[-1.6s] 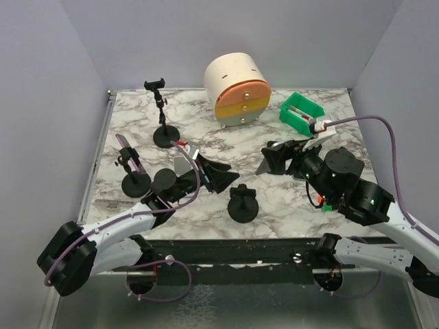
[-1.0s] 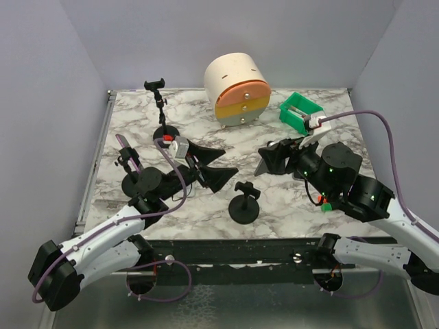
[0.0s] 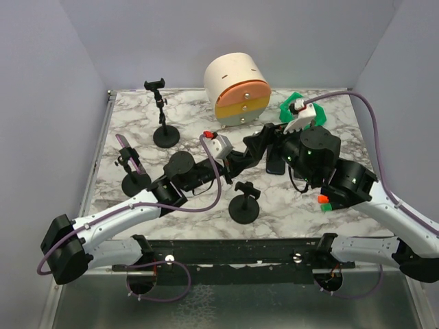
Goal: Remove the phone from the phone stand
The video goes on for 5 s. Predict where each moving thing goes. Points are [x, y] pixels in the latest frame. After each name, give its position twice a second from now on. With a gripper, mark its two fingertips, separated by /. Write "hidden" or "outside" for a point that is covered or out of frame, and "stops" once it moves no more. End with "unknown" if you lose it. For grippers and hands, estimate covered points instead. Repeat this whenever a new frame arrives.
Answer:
black phone with silver edge: [251, 155] [252, 152] [251, 153] [243, 164] [244, 167] [249, 153] [257, 148] [259, 146] [251, 150] [253, 153] [254, 155]
robot's left gripper: [254, 157]/[255, 158] [253, 157]/[254, 157] [249, 160]/[249, 160] [242, 176]/[242, 177] [243, 180]/[243, 181] [206, 154]/[216, 181] [196, 151]/[219, 166] [193, 153]/[215, 168] stops
robot's right gripper: [246, 138]/[266, 134] [246, 146]/[269, 137] [263, 154]/[281, 139] [259, 182]/[263, 156] [241, 176]/[241, 172] [249, 139]/[250, 138] [275, 139]/[276, 139] [254, 151]/[255, 151] [248, 152]/[250, 152] [253, 154]/[258, 156] [255, 156]/[264, 159]

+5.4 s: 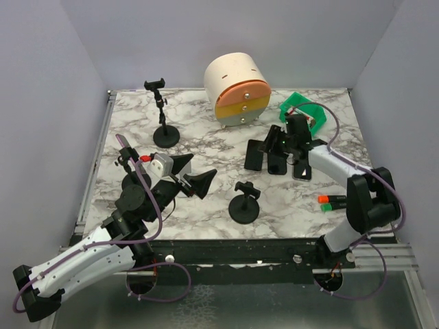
short black round-base phone stand: [244, 203] [244, 203] [244, 203] [244, 203] [243, 202] [243, 192] [231, 168] [212, 144] [197, 128] [195, 124] [196, 123]
robot's left gripper: [194, 155]/[216, 170] [201, 154]/[223, 169] [196, 146]/[219, 163] [186, 146]/[210, 163] [184, 148]/[208, 164] [183, 148]/[208, 164] [165, 147]/[191, 160] [156, 146]/[182, 159] stops
robot's right gripper: [260, 149]/[270, 152] [277, 168]/[285, 167] [263, 189]/[277, 183] [242, 207]/[255, 195] [237, 197]/[248, 187] [243, 192]/[246, 189] [227, 160]/[231, 157] [206, 133]/[210, 131] [192, 121]/[195, 119] [188, 117]/[191, 115] [184, 129]/[201, 116]

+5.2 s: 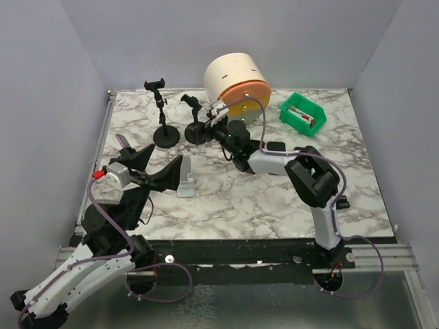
purple-edged phone: [130, 154] hidden hidden hidden hidden [131, 155] [129, 153] [118, 139] [150, 116] [184, 127] [202, 142]
black round-base clamp stand: [134, 175] hidden hidden [134, 175] [134, 175] [134, 175] [133, 172] [123, 154] [169, 132] [199, 152] [210, 165]
robot's left gripper: [155, 144]/[181, 154] [121, 134]/[148, 123] [120, 161]/[147, 147] [104, 161]/[127, 143] [111, 156]/[130, 141] [121, 152]/[130, 146] [121, 153]/[126, 150] [106, 135]/[112, 130] [141, 106]/[147, 104] [178, 107]/[182, 106] [231, 130]/[236, 131]
robot's right gripper: [187, 128]/[204, 115] [202, 137]/[222, 126] [220, 149]/[239, 140] [226, 153]/[244, 144] [229, 156]/[246, 147] [229, 157]/[247, 147] [229, 157]/[247, 147] [230, 160]/[249, 150] [239, 160]/[258, 149] [253, 162]/[272, 151] [261, 163]/[282, 153]

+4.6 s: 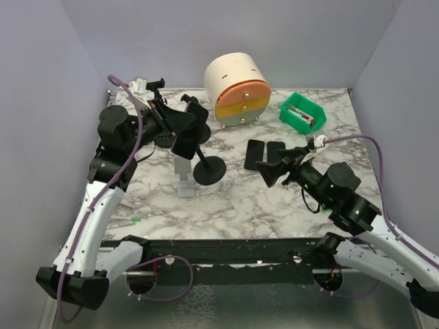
purple-edged phone: [190, 130] [205, 145] [220, 160] [232, 173] stops
black round-base clamp stand: [204, 157] [212, 167] [219, 178] [225, 186] stops
robot's left gripper: [189, 114]/[193, 113] [233, 131]/[238, 133] [237, 154]/[242, 156] [235, 157]/[240, 159] [226, 148]/[242, 156] [187, 139]/[212, 148] [179, 147]/[204, 157] [180, 150]/[205, 160] stops
robot's right gripper: [256, 162]/[275, 151] [263, 164]/[283, 154] [265, 166]/[286, 158] [263, 168]/[283, 160] [261, 168]/[280, 162] [243, 168]/[258, 167] [237, 164]/[249, 168] [236, 161]/[248, 167] [234, 161]/[247, 166] [230, 161]/[242, 165] [230, 163]/[242, 162]

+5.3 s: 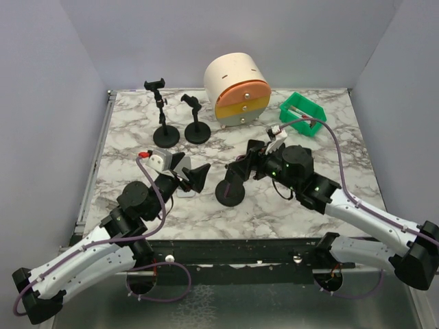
purple-edged phone: [235, 176] [240, 173] stops
robot's left gripper: [186, 153]/[210, 164] [188, 155]/[211, 167] [193, 158]/[216, 170] [193, 158]/[216, 170] [194, 158]/[216, 171] [195, 158]/[217, 171] [197, 160]/[218, 173] [200, 162]/[221, 177] [201, 163]/[222, 178] [207, 166]/[227, 181] [215, 170]/[233, 182]
robot's right gripper: [231, 163]/[246, 157] [232, 163]/[248, 151] [232, 166]/[246, 150] [230, 165]/[245, 149] [231, 159]/[251, 141] [255, 171]/[275, 155] [241, 172]/[259, 156] [233, 168]/[252, 152] [230, 169]/[249, 154] stops

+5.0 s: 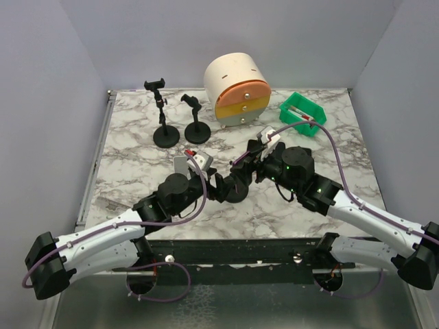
robot's left gripper: [217, 170]/[235, 181] [226, 171]/[238, 180] [233, 175]/[237, 178] [230, 179]/[234, 182] [230, 182]/[233, 186] [232, 182]/[234, 185] [233, 184]/[235, 187] [230, 177]/[235, 183] [226, 169]/[235, 176] [233, 167]/[237, 170] [230, 169]/[236, 174]
robot's right gripper: [231, 168]/[246, 155] [231, 168]/[246, 156] [231, 169]/[246, 156] [232, 173]/[245, 160] [231, 176]/[243, 162] [232, 177]/[243, 162] [233, 180]/[244, 165] [233, 175]/[245, 161] [231, 167]/[246, 158] [230, 161]/[247, 154] [230, 161]/[248, 155]

